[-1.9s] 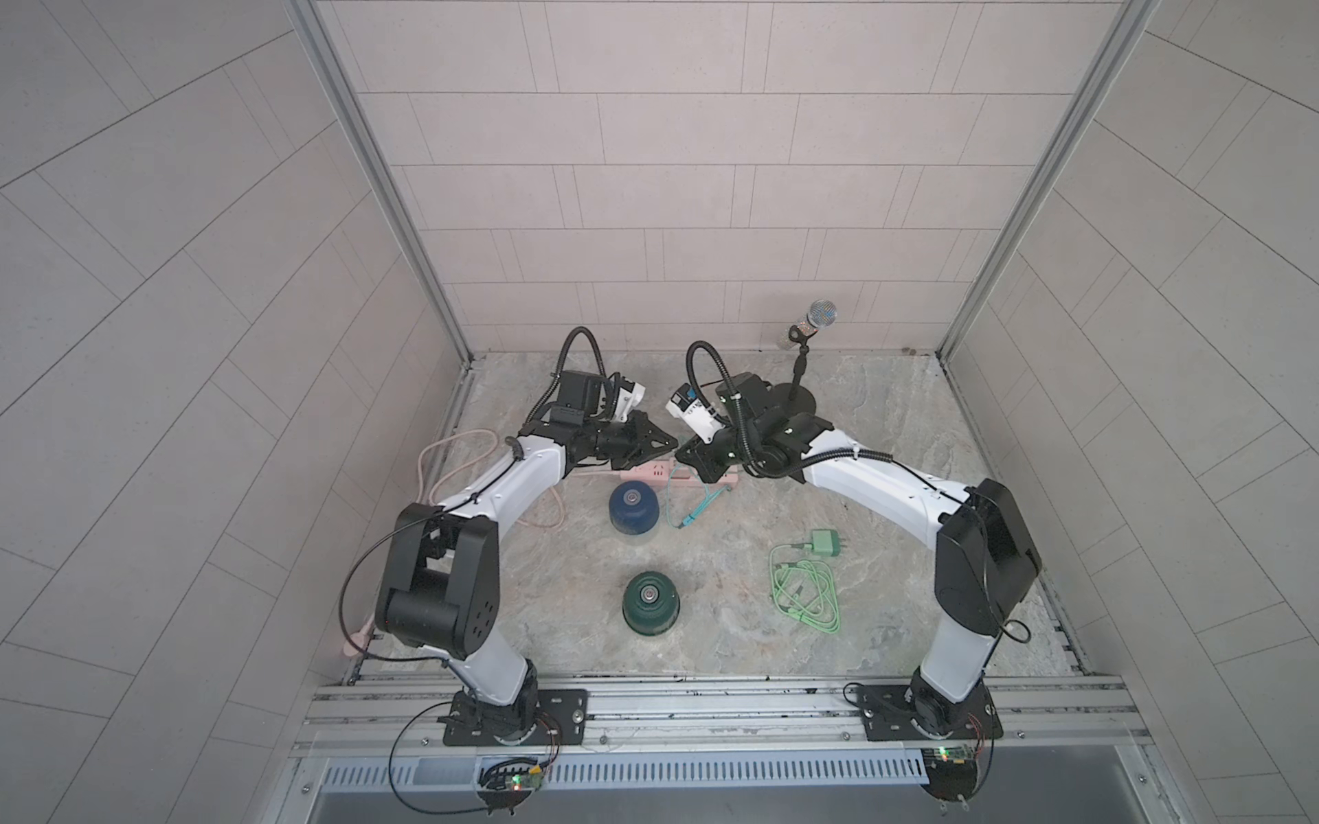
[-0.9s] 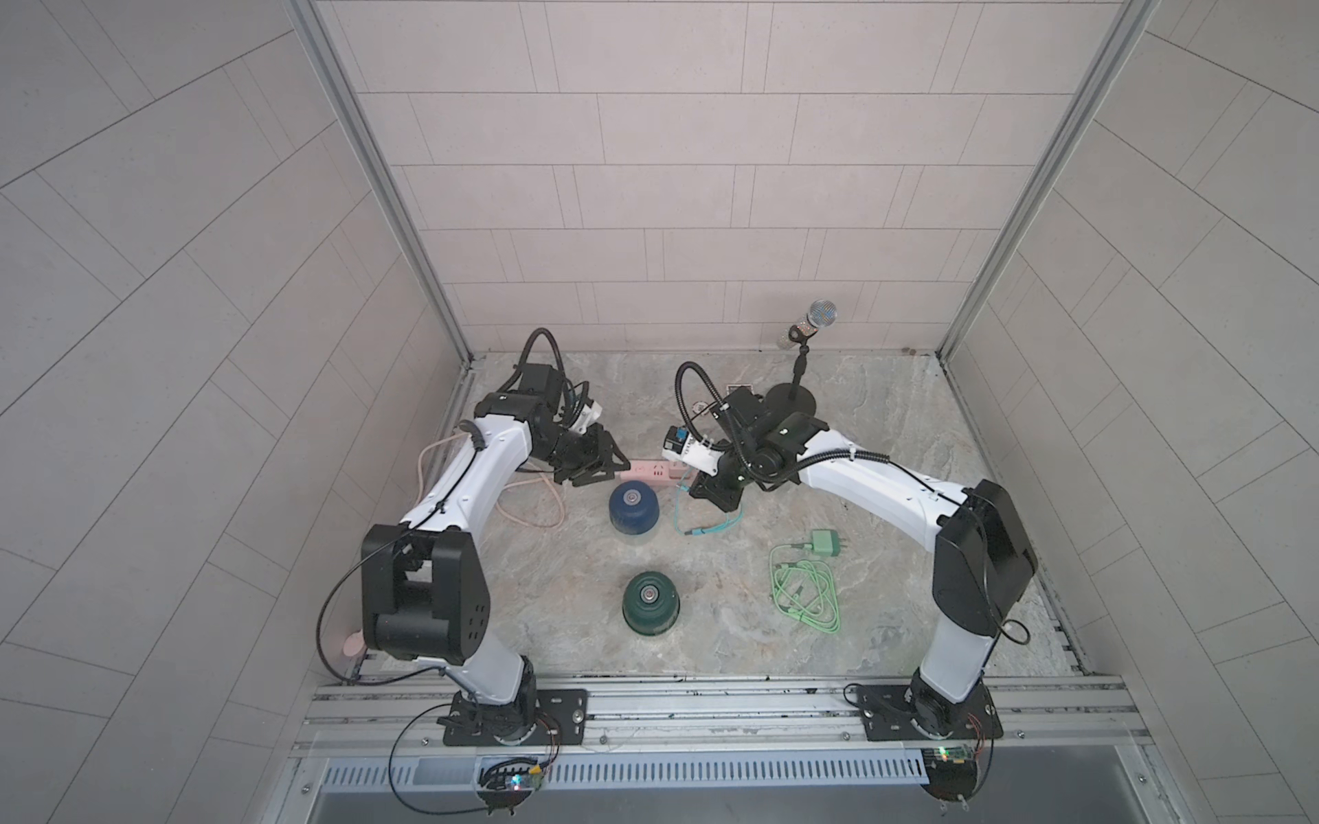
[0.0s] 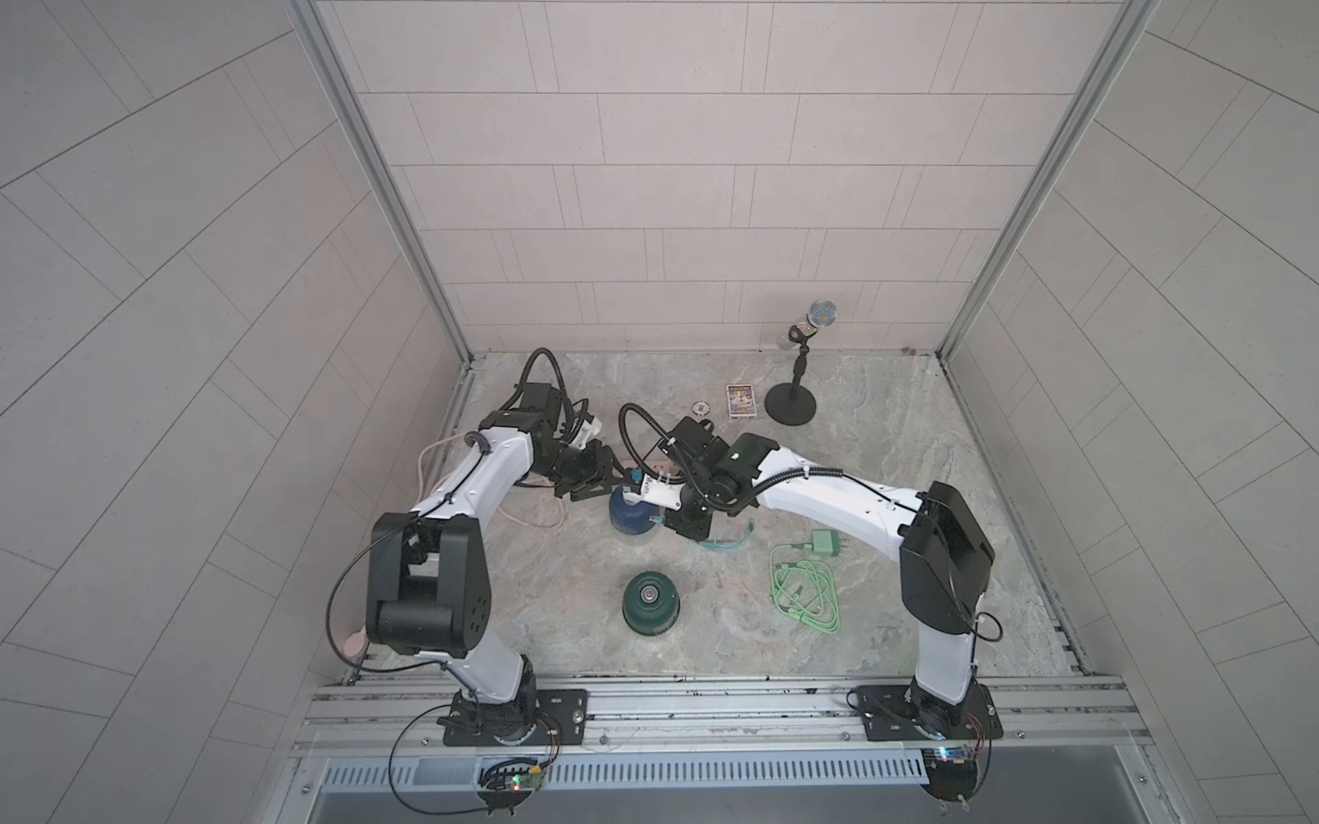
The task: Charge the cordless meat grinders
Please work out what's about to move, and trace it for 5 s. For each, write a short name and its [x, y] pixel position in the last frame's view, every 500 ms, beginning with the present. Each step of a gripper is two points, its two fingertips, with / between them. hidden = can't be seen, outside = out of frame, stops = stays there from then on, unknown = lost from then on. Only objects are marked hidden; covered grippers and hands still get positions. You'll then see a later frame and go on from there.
right gripper: [664, 519]/[668, 523] [662, 517]/[666, 521] [663, 515]/[667, 519] [665, 513]/[669, 517] [666, 510]/[671, 514] [669, 508]/[673, 512] [671, 507]/[675, 511] [672, 507]/[676, 511] [668, 504]/[674, 510] [661, 500]/[671, 511] [670, 493]/[683, 507]

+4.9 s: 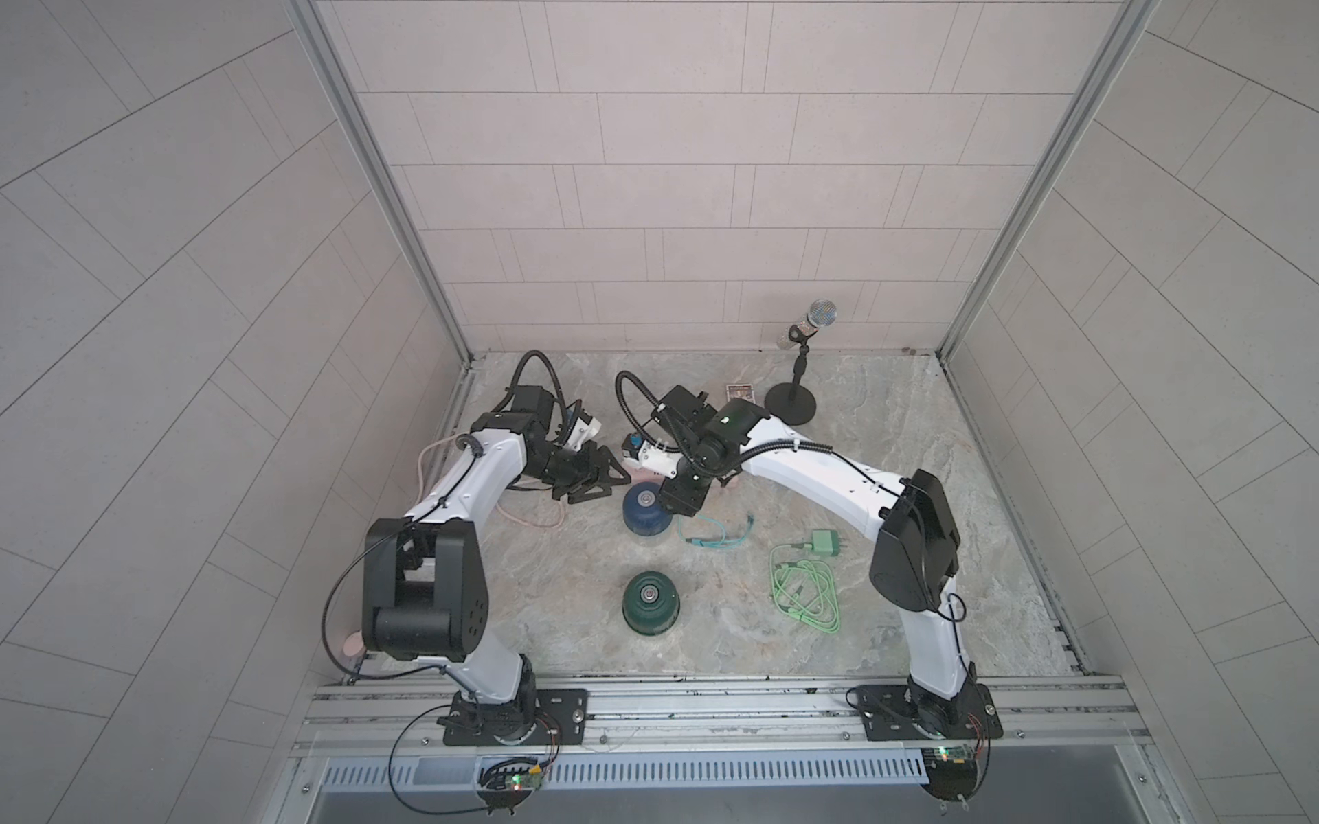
green charger plug: [822, 542] [822, 542] [822, 542] [822, 542] [822, 542] hidden hidden [826, 521] [807, 508] [798, 514] [795, 514]
light green charging cable: [804, 591] [804, 591] [804, 591] [804, 591] [804, 591] [804, 591] [801, 587] [795, 573] [783, 536] stops
left gripper: [631, 478]/[614, 494] [627, 459]/[611, 472] [628, 451]/[612, 466] [634, 448]/[618, 464] [639, 448]/[623, 465] [641, 445]/[624, 461] [642, 444]/[625, 460] [643, 441]/[627, 455] [660, 442]/[643, 457] [682, 443]/[664, 457] [682, 443]/[666, 456]
right gripper: [657, 499]/[670, 513] [704, 476]/[720, 492] [757, 476]/[771, 493] [790, 495]/[803, 516] [798, 521]/[817, 541] [802, 544]/[822, 562] [801, 539]/[819, 551] [810, 517]/[826, 519] [795, 500]/[814, 503] [786, 501]/[808, 507] [782, 503]/[804, 504]

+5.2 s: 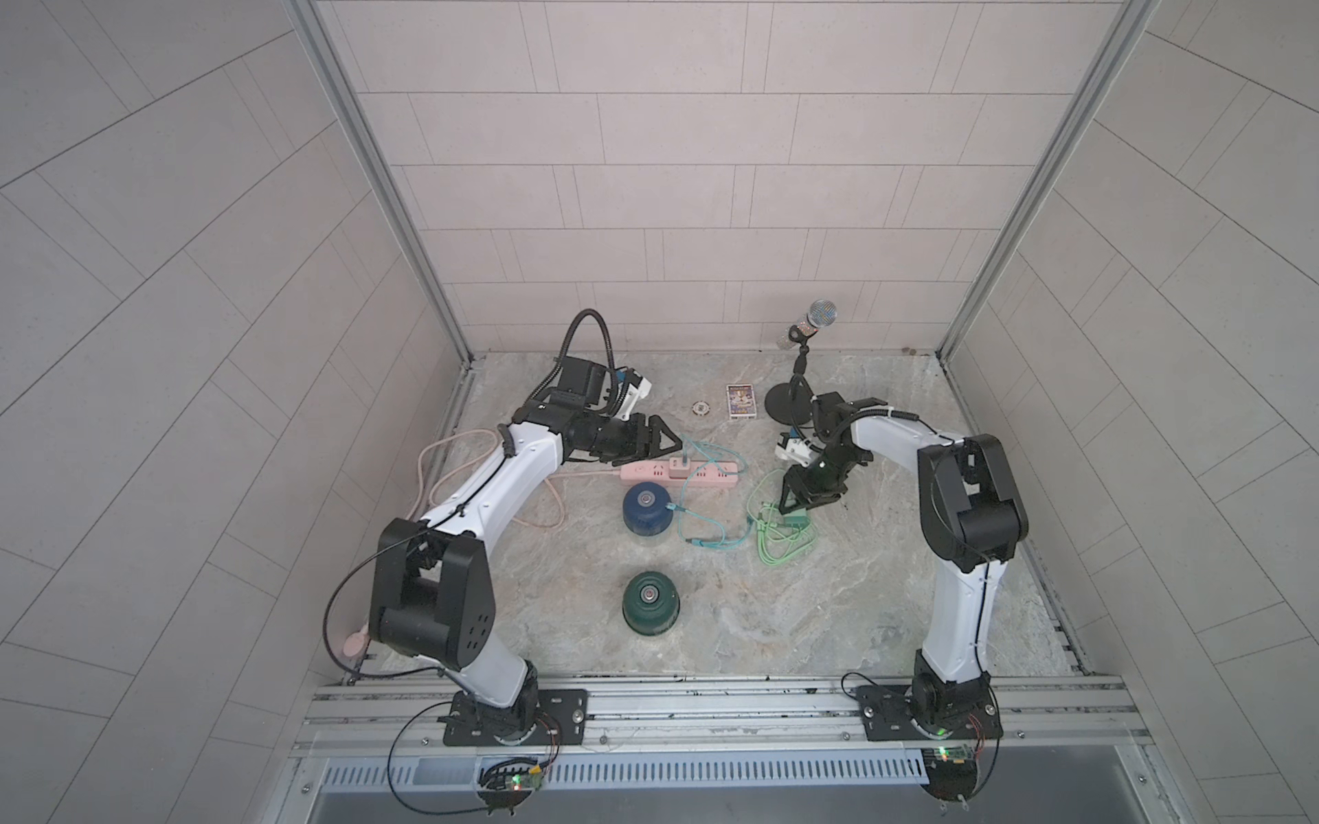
green charger plug: [795, 519] [798, 527] [802, 509] [785, 490] [782, 463] [779, 446] [791, 440] [796, 436] [800, 433] [798, 435] [798, 422]
light green charging cable: [781, 536] [779, 538] [779, 529] [771, 507] [769, 484] [764, 477] stops
left gripper: [682, 443]/[666, 455] [682, 445]/[666, 457] [682, 447]/[666, 459] [682, 443]/[666, 457] [723, 434]/[704, 447] [768, 424]/[751, 438] [784, 432]/[767, 448] [788, 434]/[773, 449] [791, 433]/[777, 447] [794, 424]/[779, 439] [791, 416]/[779, 431]
right gripper: [779, 511]/[802, 509] [785, 519]/[806, 517] [791, 501]/[810, 503] [781, 474]/[795, 486] [779, 446]/[794, 460] [779, 431]/[794, 445] [789, 424]/[802, 436] [793, 419]/[806, 433] [795, 416]/[808, 431] stops

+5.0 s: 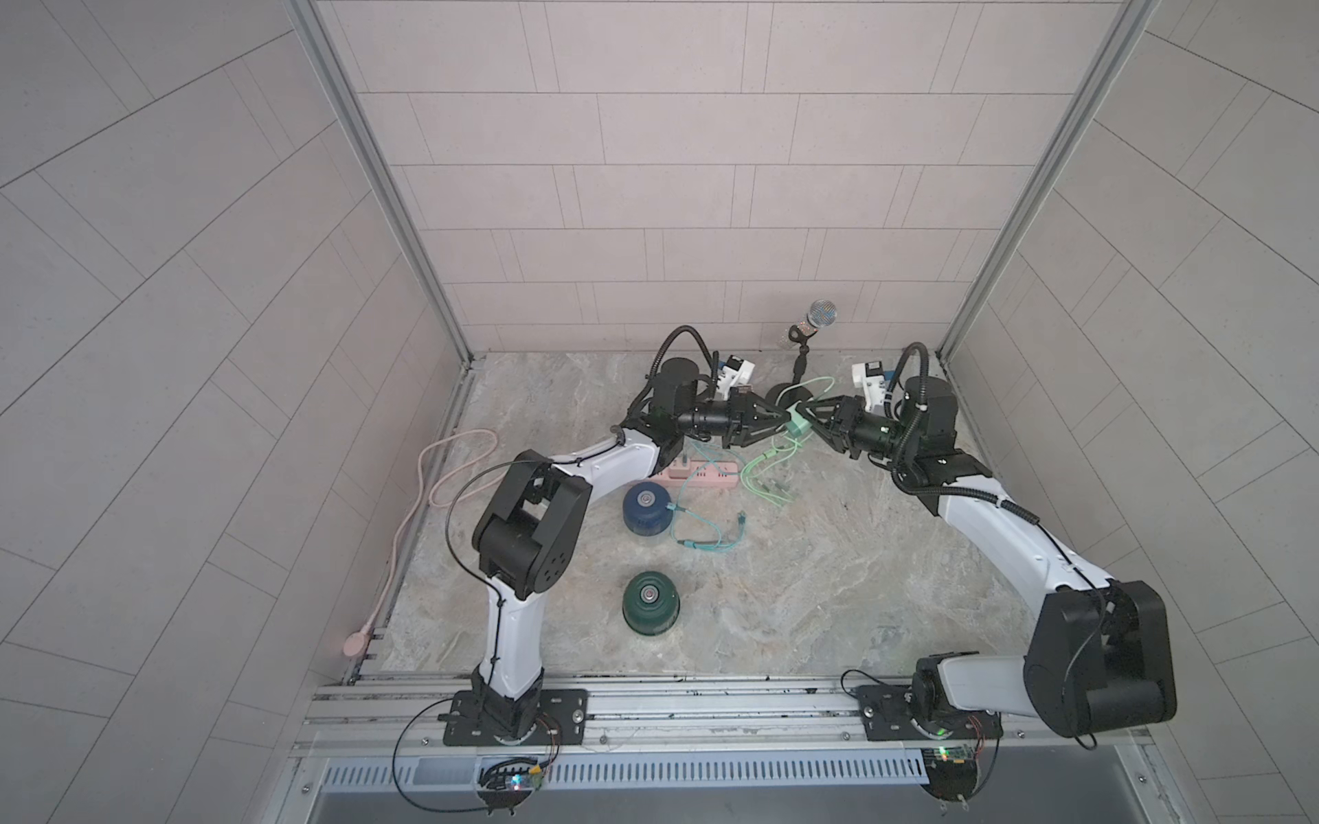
green charger plug: [798, 422] [792, 433] [791, 433] [790, 431] [791, 414] [788, 426] [785, 433] [781, 441] [748, 482] [729, 490] [725, 473]
left gripper: [791, 416]/[779, 431] [791, 423]/[777, 439] [791, 423]/[777, 439] [786, 429]/[774, 444] [789, 414]/[777, 431] [788, 419]/[775, 436] [785, 422]/[773, 439] [775, 435]/[756, 447] [725, 426]/[705, 437] [666, 411]/[643, 425] [653, 413]/[631, 428]
right gripper: [795, 406]/[806, 422] [790, 414]/[802, 431] [789, 414]/[802, 431] [801, 424]/[810, 440] [787, 422]/[795, 437] [789, 419]/[795, 433] [785, 420]/[794, 435] [783, 431]/[791, 443] [748, 482]/[758, 492] [725, 486]/[737, 496] [723, 470]/[734, 480]

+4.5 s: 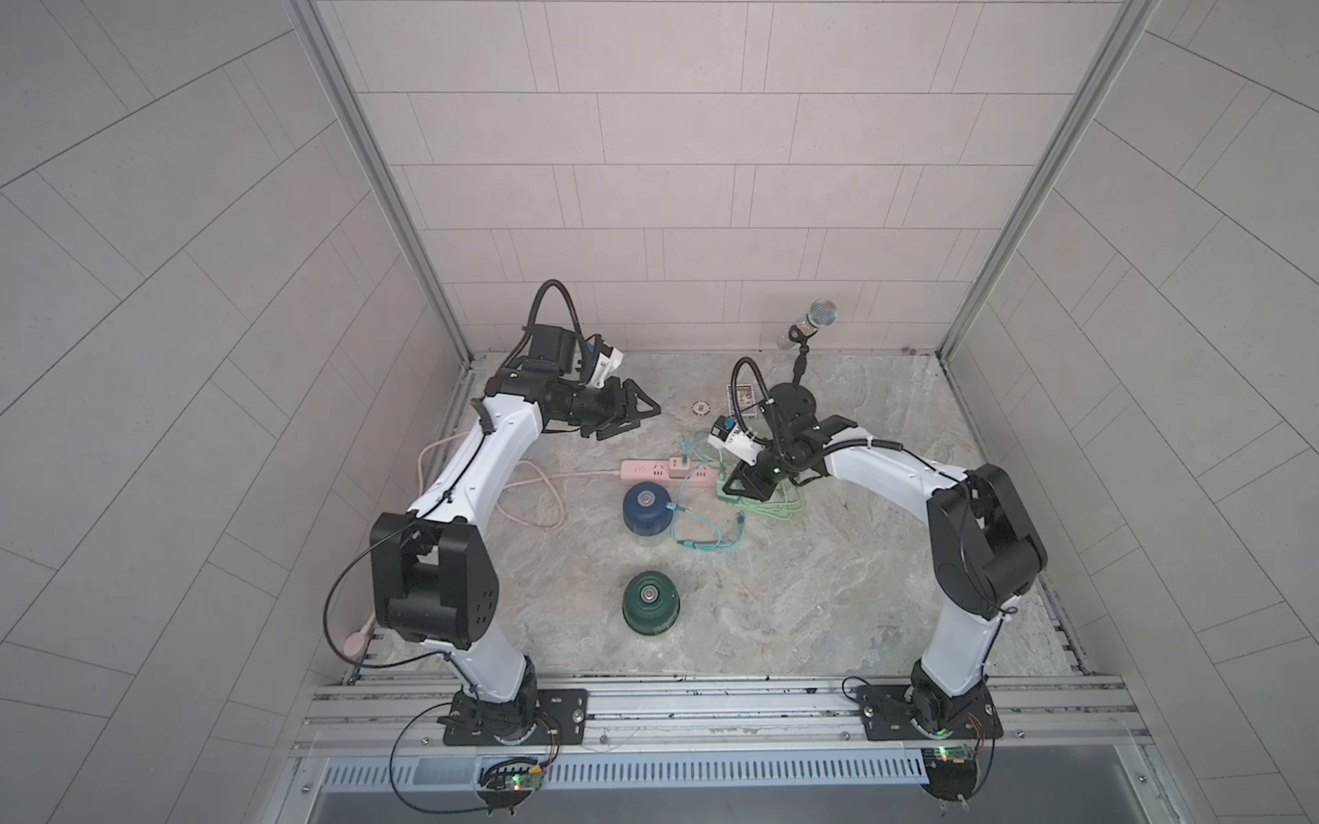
green charger plug: [728, 490] [725, 472] [723, 453] stops
left gripper: [662, 410]/[639, 424] [653, 413]/[631, 428] [644, 416]/[623, 432] stops
right gripper: [723, 486]/[736, 496] [723, 469]/[734, 479] [723, 452]/[733, 461] [722, 446]/[731, 453] [722, 450]/[730, 457] stops

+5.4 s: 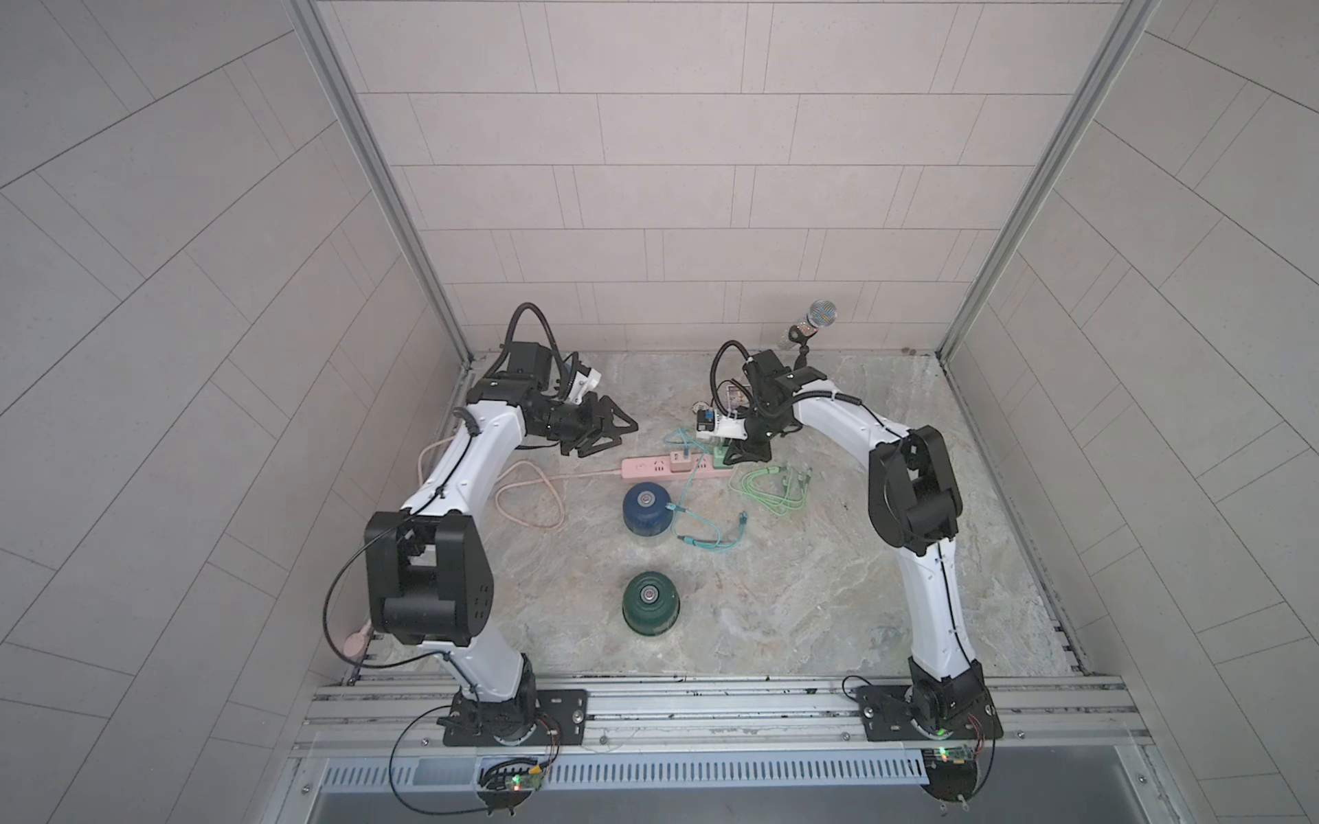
right gripper: [723, 455]/[732, 463] [723, 455]/[732, 463] [725, 455]/[733, 465] [737, 445]/[754, 456] [759, 436]/[784, 450] [798, 448]/[817, 462] [805, 467]/[822, 476] [797, 480]/[813, 489] [790, 486]/[804, 495] [784, 491]/[797, 502] [785, 492]/[794, 501]

